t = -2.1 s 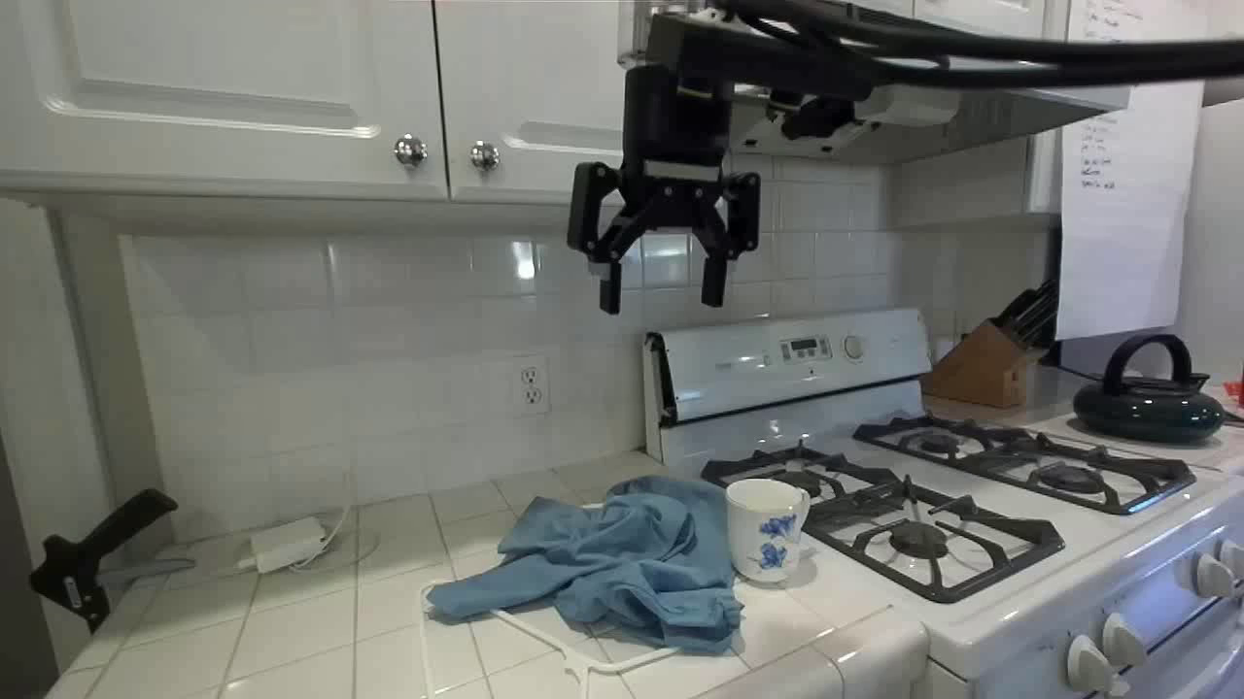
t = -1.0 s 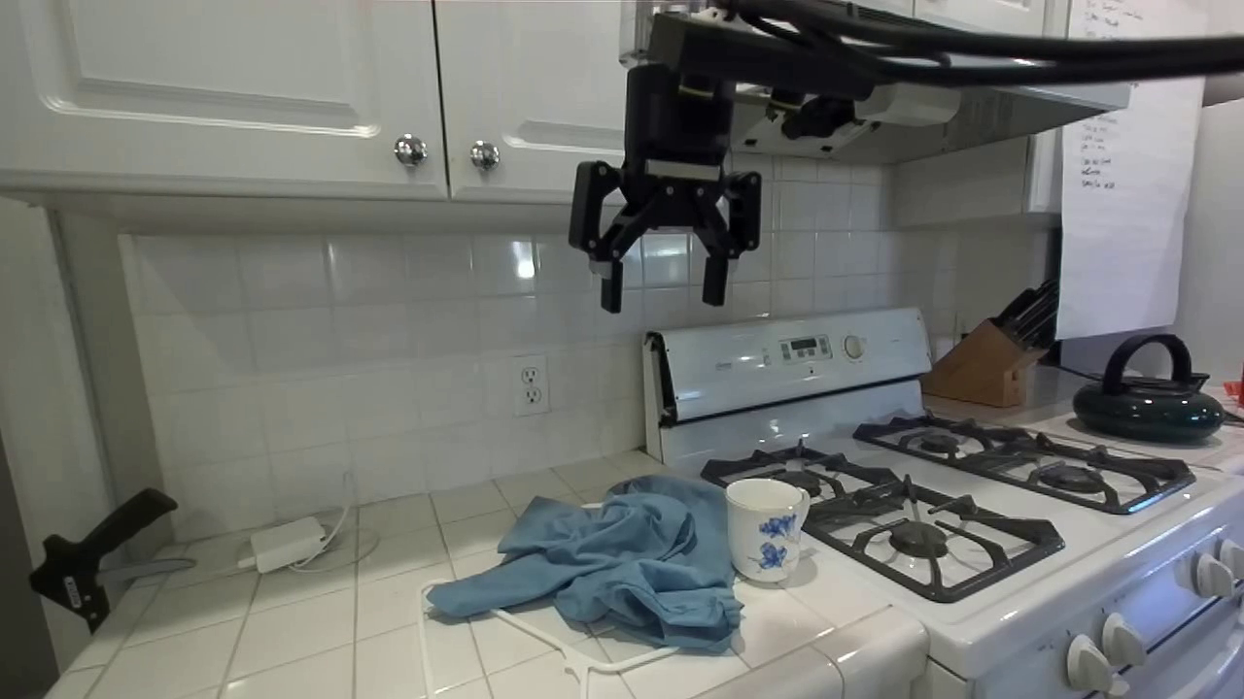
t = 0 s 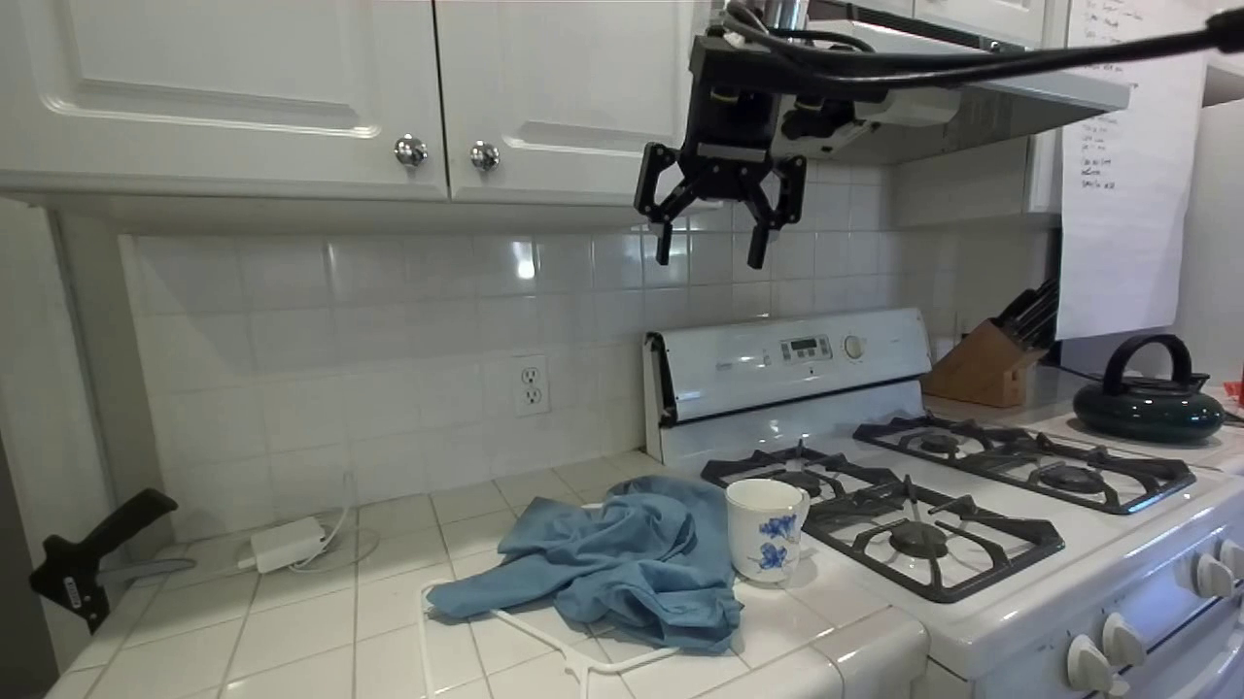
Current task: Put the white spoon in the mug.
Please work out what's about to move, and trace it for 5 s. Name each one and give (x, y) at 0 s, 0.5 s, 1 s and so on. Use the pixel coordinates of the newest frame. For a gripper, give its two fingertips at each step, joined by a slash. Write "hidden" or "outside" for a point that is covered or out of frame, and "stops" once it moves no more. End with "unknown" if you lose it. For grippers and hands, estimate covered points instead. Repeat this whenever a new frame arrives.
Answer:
gripper: (752, 265)/(667, 262) (740, 274)/(661, 266) (742, 302)/(668, 291) (744, 303)/(670, 292) (746, 333)/(680, 318) (720, 385)/(660, 365) (691, 400)/(639, 374) (679, 405)/(629, 379) (670, 440)/(618, 416) (668, 442)/(616, 418) (645, 455)/(599, 422)

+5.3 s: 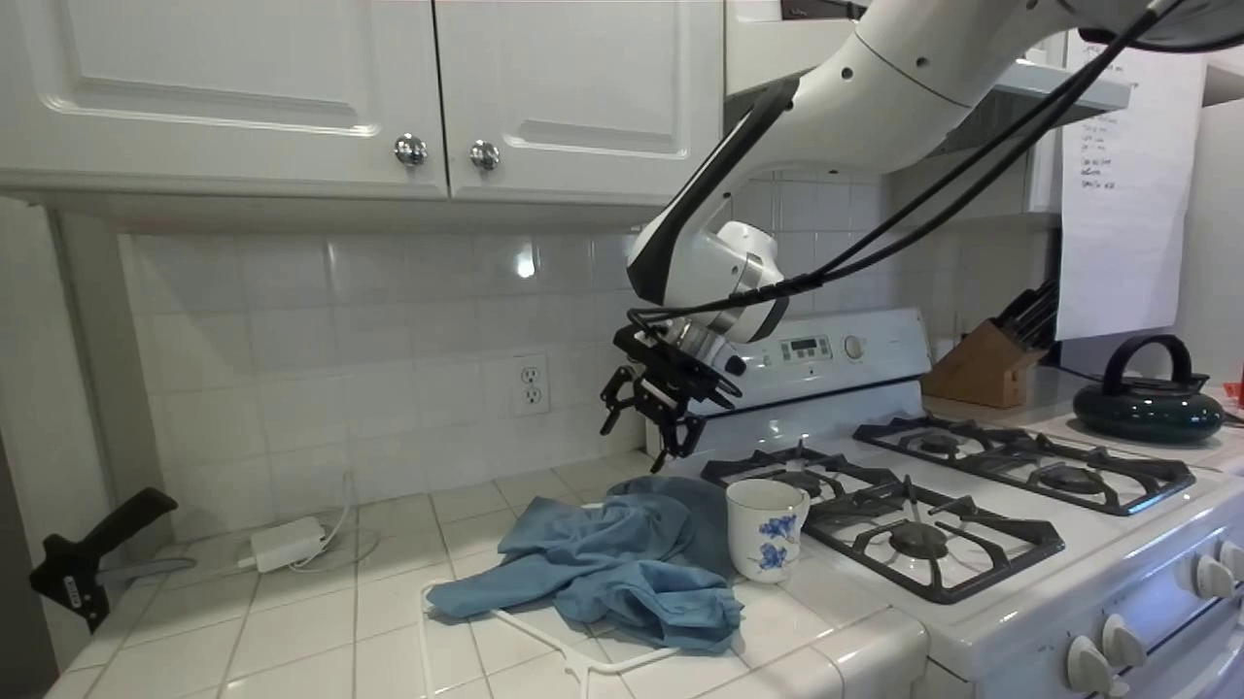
white plastic spoon: (612, 503) (612, 503) (612, 503) (612, 503) (612, 503) (612, 503) (611, 498) (602, 472) (587, 462) (619, 456) (697, 464)
gripper: (655, 470)/(609, 435) (677, 488)/(630, 455) (681, 493)/(635, 461) (664, 497)/(630, 473) (651, 499)/(628, 483) (636, 503)/(619, 490) (626, 498)/(625, 497) (605, 464)/(604, 463) (594, 462)/(593, 460) (626, 435)/(624, 433) (725, 459)/(722, 457)

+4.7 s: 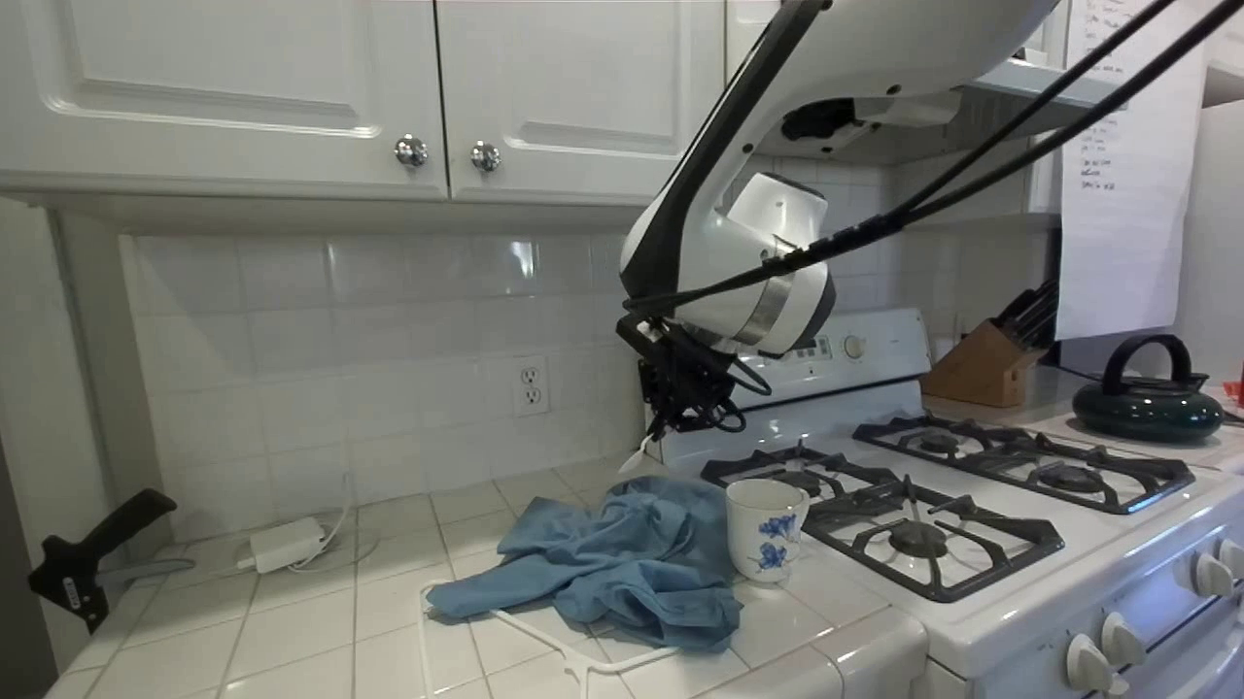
white plastic spoon: (640, 454) (725, 469) (735, 444) (744, 418) (828, 429) (846, 438) (813, 442) (794, 444) (781, 447) (774, 452) hidden
gripper: (655, 436)/(654, 434) (741, 451)/(739, 449) (726, 408)/(723, 406) (755, 397)/(753, 396) (837, 403)/(835, 403) (860, 409)/(857, 408) (824, 418)/(821, 417) (803, 416)/(801, 415) (794, 420)/(791, 418) (787, 430)/(784, 428) (796, 440)/(777, 430)

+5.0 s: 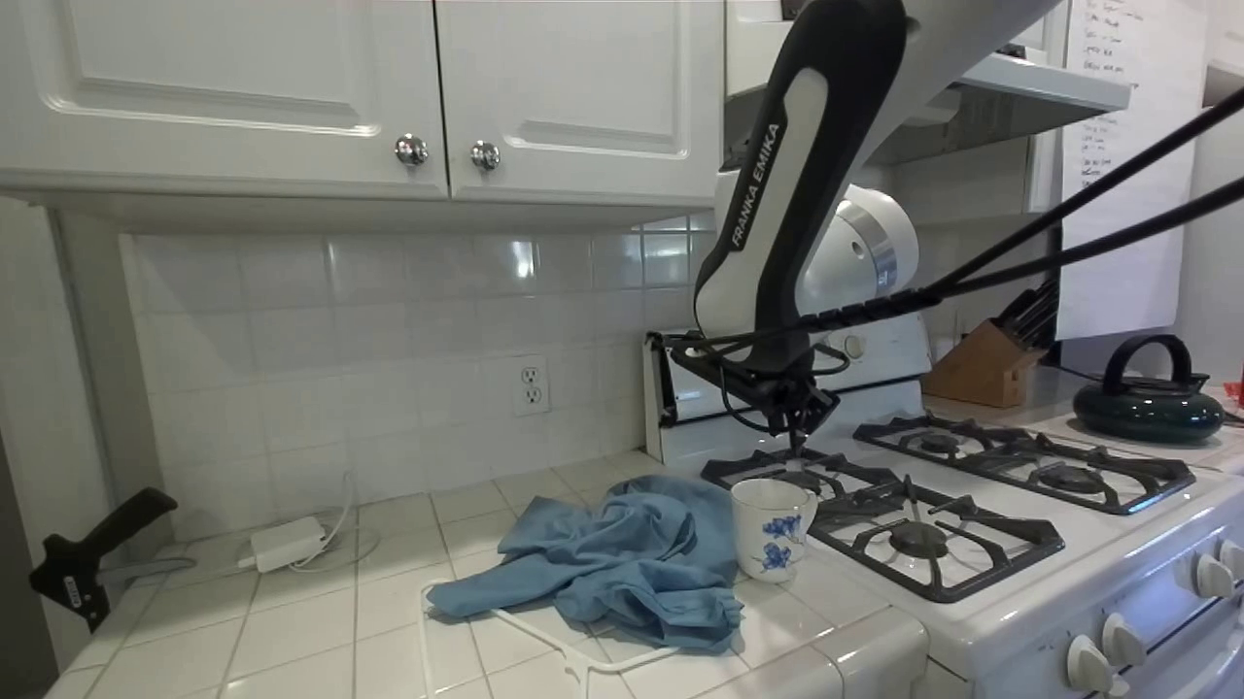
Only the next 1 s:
gripper: (796, 440)/(777, 430) (777, 410)/(732, 382) (736, 375)/(685, 340)

